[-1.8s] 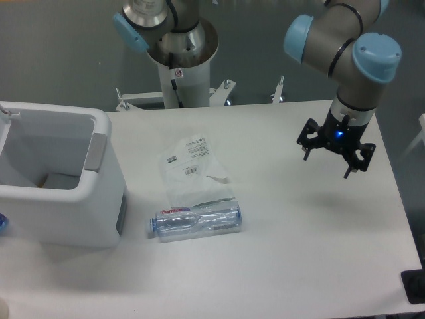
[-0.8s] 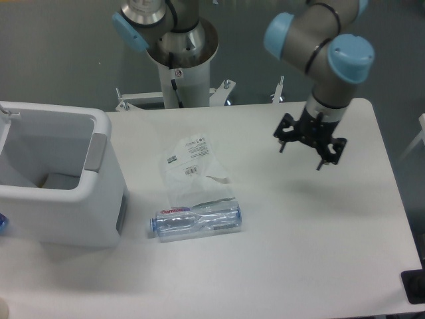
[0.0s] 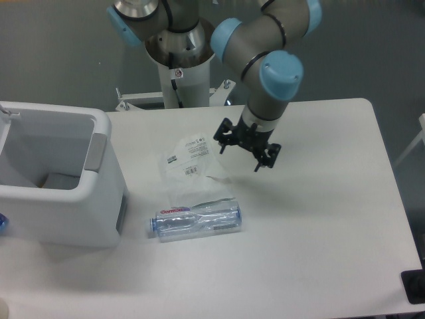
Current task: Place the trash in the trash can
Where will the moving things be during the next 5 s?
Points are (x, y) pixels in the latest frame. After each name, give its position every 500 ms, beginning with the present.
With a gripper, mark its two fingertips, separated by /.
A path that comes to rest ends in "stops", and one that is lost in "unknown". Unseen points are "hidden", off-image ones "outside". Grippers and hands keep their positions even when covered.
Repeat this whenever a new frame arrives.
translucent plastic wrapper: (195, 173) (195, 173) (195, 173) (195, 173) (196, 173) (198, 174) (205, 174) (209, 171) (195, 167) (176, 163) (137, 135)
gripper: (255, 170)/(223, 153) (237, 171)/(208, 153) (233, 180)/(205, 163) (232, 180)/(205, 164) (228, 178)/(209, 167) (216, 173)/(216, 173) (221, 172)/(221, 172) (217, 150)/(217, 150) (204, 141)/(204, 141) (194, 138)/(194, 138) (162, 115)/(162, 115)

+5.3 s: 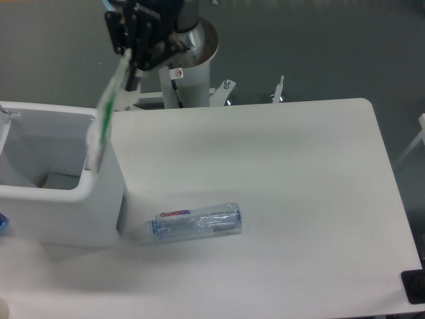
translucent plastic wrapper: (108, 111) (61, 113) (49, 133) (54, 186) (61, 190) stops
gripper: (124, 85)/(124, 85) (83, 90)/(83, 90) (77, 107)/(74, 104) (96, 112)/(62, 84) (138, 131)/(99, 105) (211, 168)/(168, 145) (260, 207)/(217, 189) (239, 228)/(204, 205) (207, 228)/(181, 202) (189, 235)/(168, 206) (179, 235)/(160, 206)

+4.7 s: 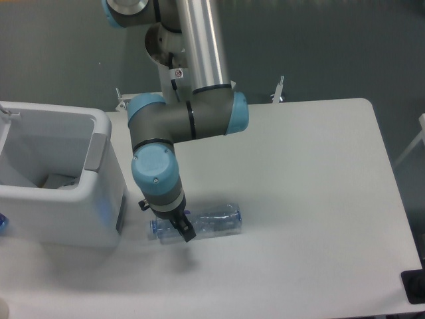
clear plastic water bottle: (197, 223) (197, 223) (195, 222) (193, 221) (197, 226) (205, 240) (192, 247) (139, 219) (82, 187) (37, 153) (38, 155)
gripper: (186, 234)/(165, 206) (178, 235)/(159, 207) (177, 241)/(160, 214) (177, 244)/(162, 223) (177, 250)/(165, 233) (196, 271)/(179, 255) (197, 282)/(173, 267) (155, 249)/(127, 231) (73, 202)/(45, 178) outside (0, 157)/outside

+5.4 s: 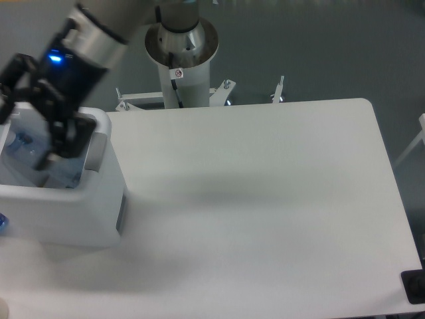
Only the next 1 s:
gripper: (16, 163)/outside (211, 186)/(159, 158) (317, 203)/(268, 185)

